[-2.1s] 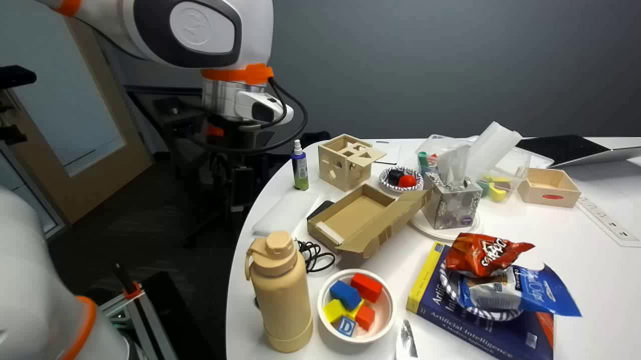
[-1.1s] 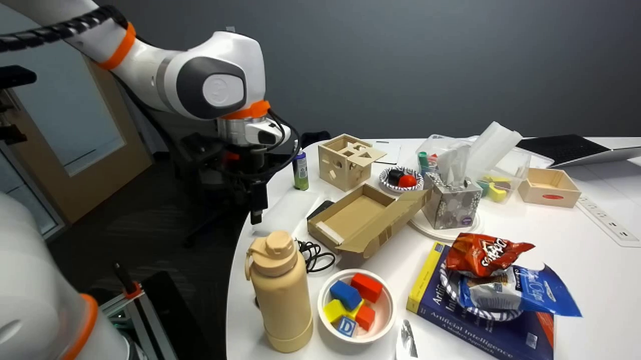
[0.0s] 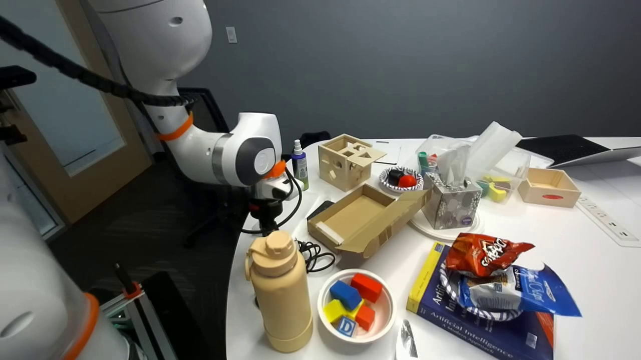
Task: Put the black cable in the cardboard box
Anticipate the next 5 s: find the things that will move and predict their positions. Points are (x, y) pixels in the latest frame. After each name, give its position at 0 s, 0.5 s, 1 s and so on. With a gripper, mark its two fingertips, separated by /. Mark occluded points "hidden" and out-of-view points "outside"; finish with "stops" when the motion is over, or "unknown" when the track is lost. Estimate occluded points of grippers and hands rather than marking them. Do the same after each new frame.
black cable with power adapter: (291, 268) (292, 268) (293, 269) (295, 266) (293, 260) (289, 234) (284, 203) (297, 163) (316, 139) (316, 111) (309, 81)
gripper: (274, 262)/(267, 243) (286, 269)/(280, 250) (291, 272)/(285, 253) (291, 272)/(287, 260) (290, 264)/(287, 257) (287, 245)/(284, 240) (282, 214)/(279, 210) (301, 171)/(296, 169) (326, 145)/(321, 144) (322, 116)/(316, 116) (314, 86)/(309, 87)

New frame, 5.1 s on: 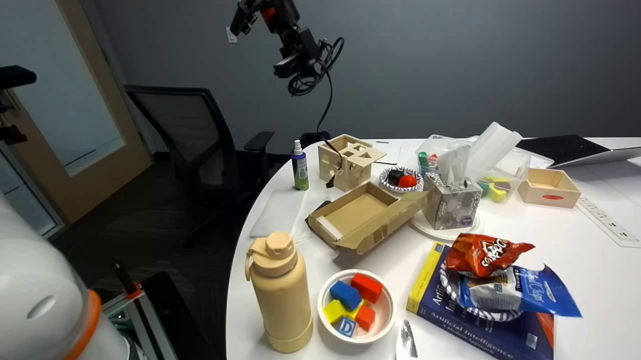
black cable with power adapter: (307, 73) (321, 83) (334, 93) (334, 116) (335, 140) (342, 163) (347, 185) (347, 203) (346, 213) (345, 216) (344, 218)
gripper: (317, 78)/(312, 80) (333, 71)/(328, 74) (343, 96)/(339, 99) (346, 124)/(342, 126) (341, 145)/(337, 144) (355, 170)/(351, 168) (350, 192)/(346, 190) (352, 211)/(348, 209) (348, 221)/(343, 219) stops

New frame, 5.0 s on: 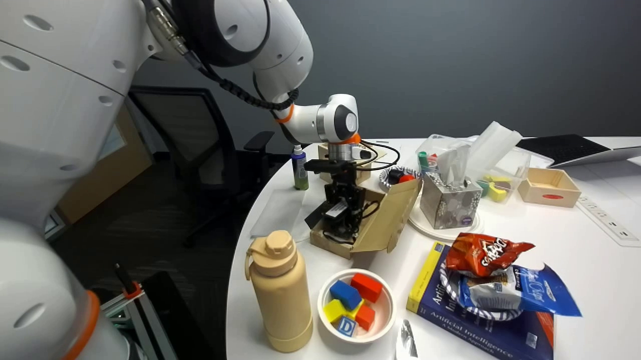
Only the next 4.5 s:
gripper: (352, 222)/(339, 219) (359, 212)/(336, 208) (363, 198)/(340, 194) (374, 198)/(349, 195) (378, 202)/(351, 198) (373, 206)/(347, 199) (364, 211)/(339, 202) (360, 211)/(335, 203) (358, 190)/(333, 182) (353, 164)/(328, 158)

